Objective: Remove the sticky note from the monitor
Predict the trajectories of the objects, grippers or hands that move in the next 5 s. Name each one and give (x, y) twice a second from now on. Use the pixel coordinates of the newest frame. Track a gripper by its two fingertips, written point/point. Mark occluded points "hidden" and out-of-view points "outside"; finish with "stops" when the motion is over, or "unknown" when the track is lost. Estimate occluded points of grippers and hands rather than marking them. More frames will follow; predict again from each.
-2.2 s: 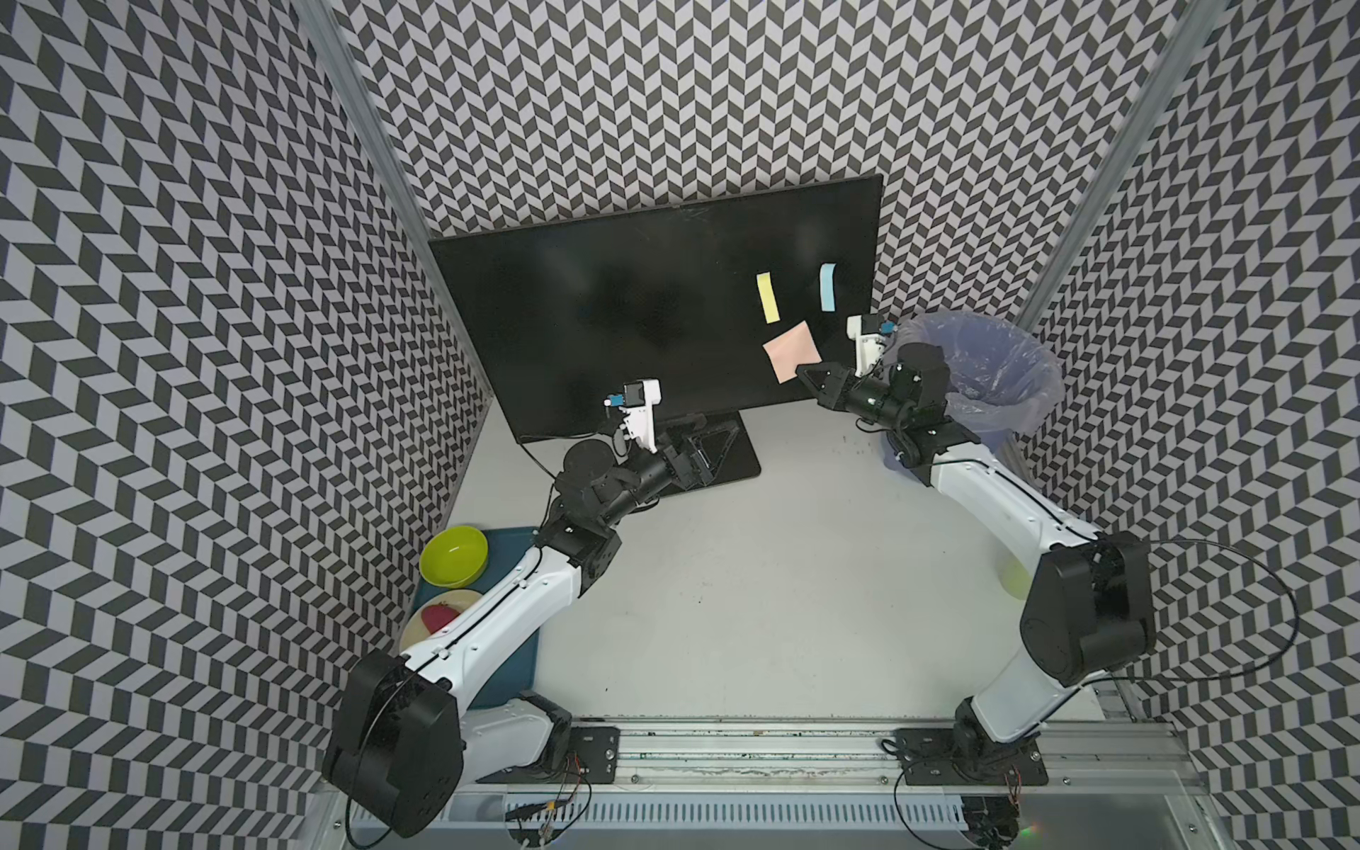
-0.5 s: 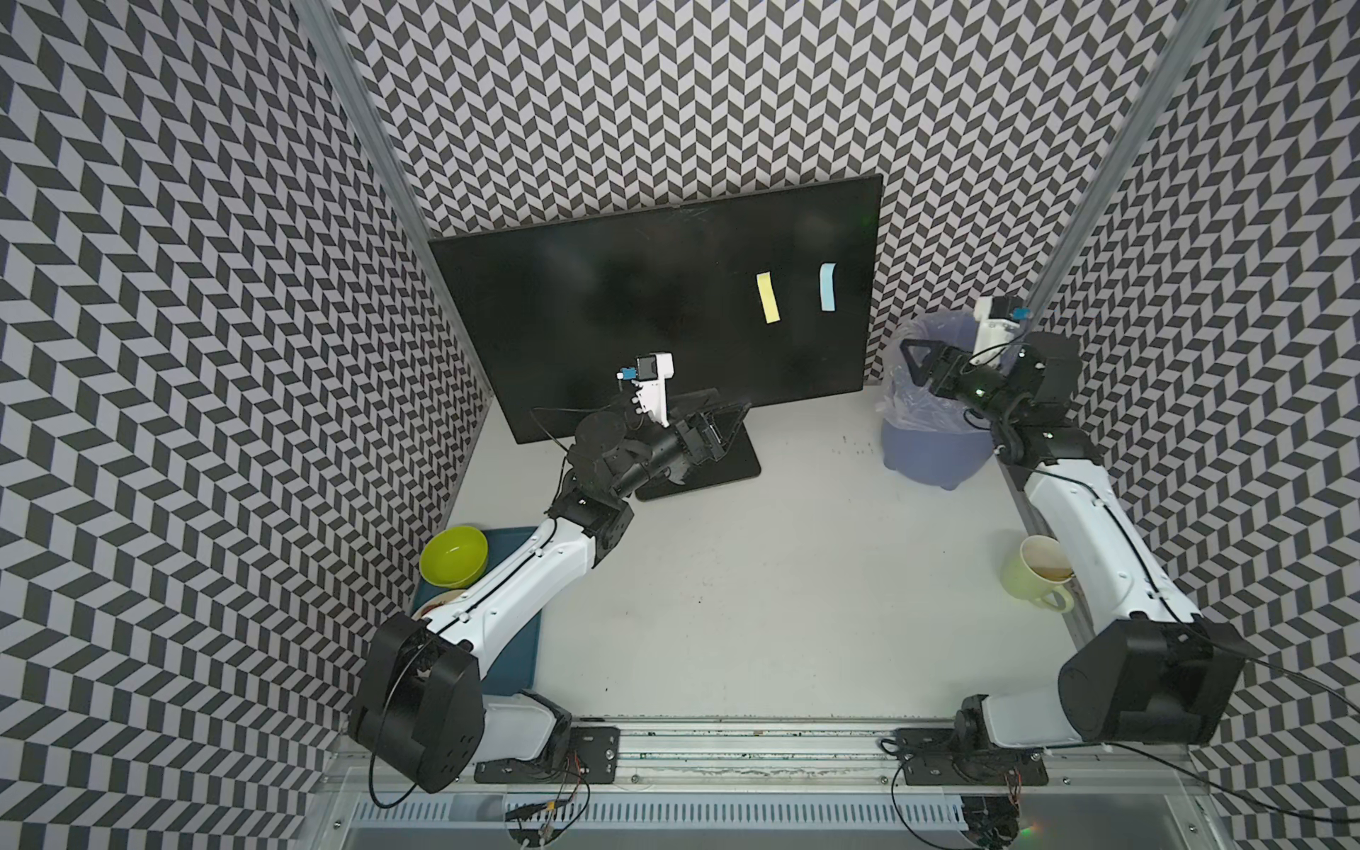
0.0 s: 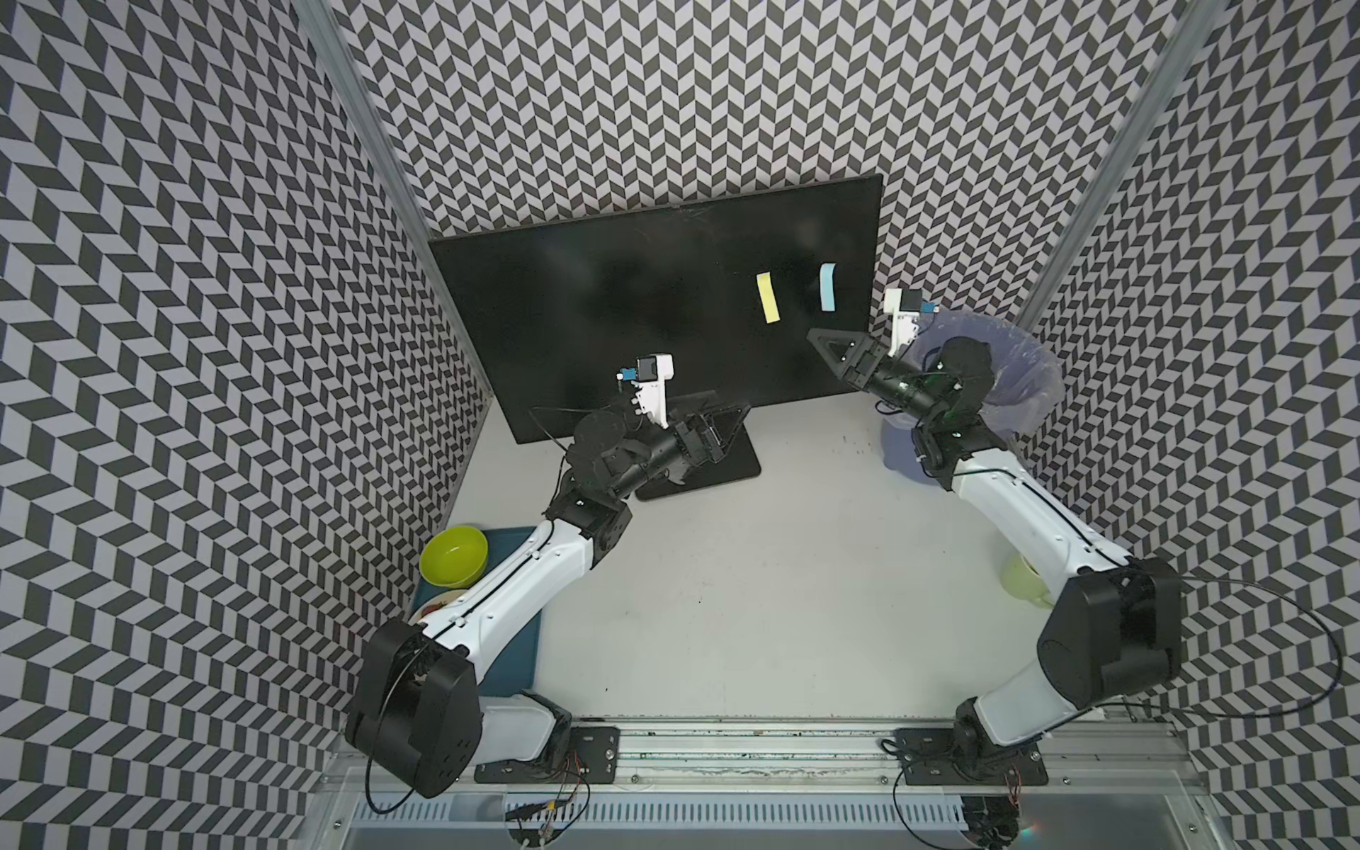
blue sticky note: (827, 287) (827, 287) (828, 285) (828, 286) (827, 287) (827, 286) (827, 285) (844, 286) (943, 303) hidden hidden
robot's right gripper: (814, 331)/(823, 338) (821, 315)/(826, 324) (828, 308)/(828, 310) (836, 312)/(837, 313) (875, 312)/(878, 318) (839, 304)/(840, 313) (826, 298)/(826, 302) (831, 303)/(831, 303) (942, 318)/(943, 319) (987, 336)/(1013, 349) (873, 329)/(901, 333)

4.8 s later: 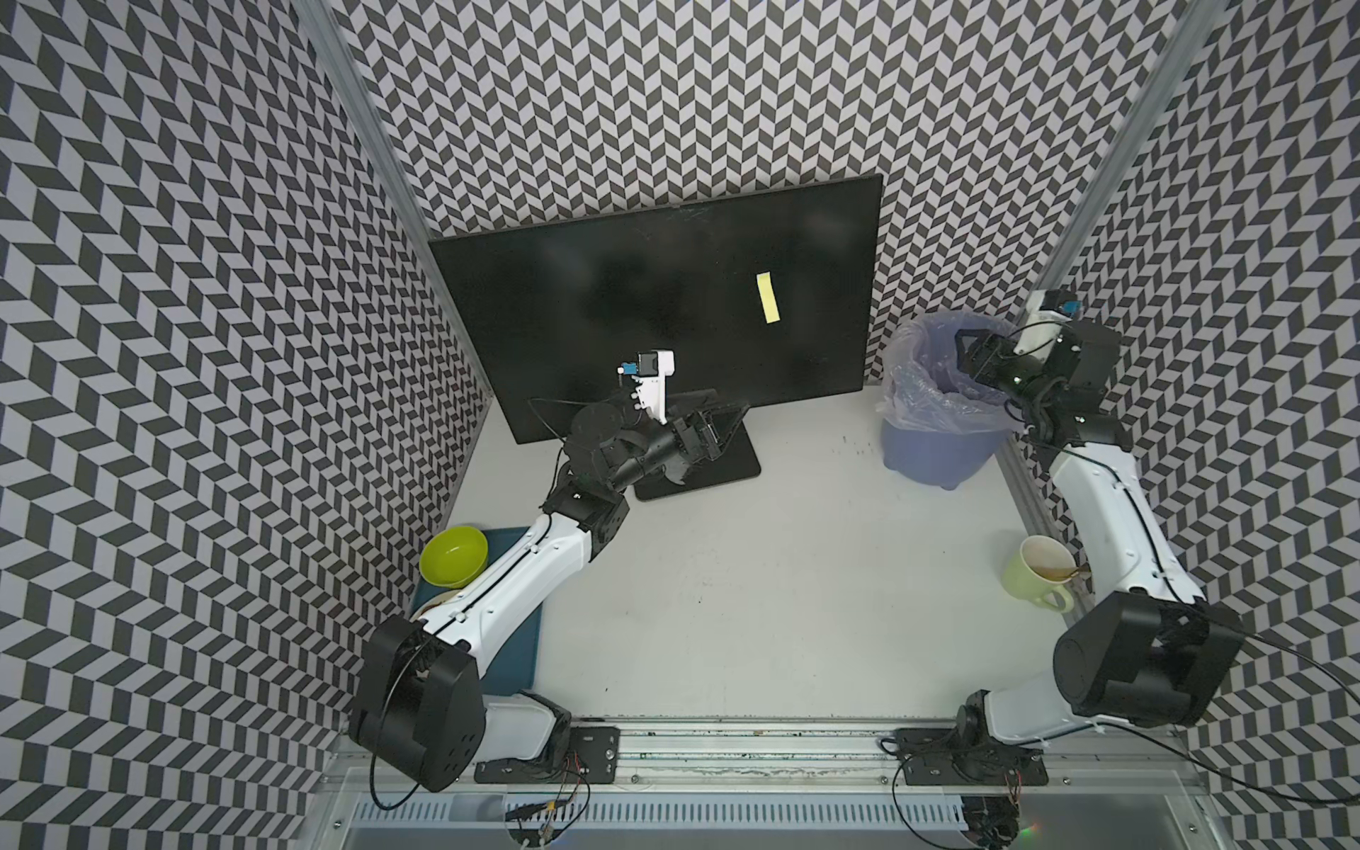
yellow sticky note: (767, 297) (767, 297) (767, 297) (767, 295) (846, 297) hidden hidden hidden hidden hidden hidden
robot's left gripper: (716, 392)/(747, 402) (716, 393)/(747, 402) (712, 389)/(744, 401) (712, 392)/(744, 403) (711, 393)/(743, 405) (710, 392)/(742, 404) (709, 392)/(742, 403) (644, 406)/(695, 409) (568, 481)/(620, 473) (536, 499)/(588, 492) (539, 488)/(591, 484)
robot's right gripper: (955, 333)/(988, 344) (798, 321)/(814, 324) (769, 310)/(778, 316) (769, 311)/(770, 312) (818, 315)/(818, 315) (988, 335)/(990, 336) (976, 346)/(1007, 359) (876, 388)/(921, 386) (887, 492)/(941, 495) (901, 482)/(955, 485) (896, 484)/(950, 487)

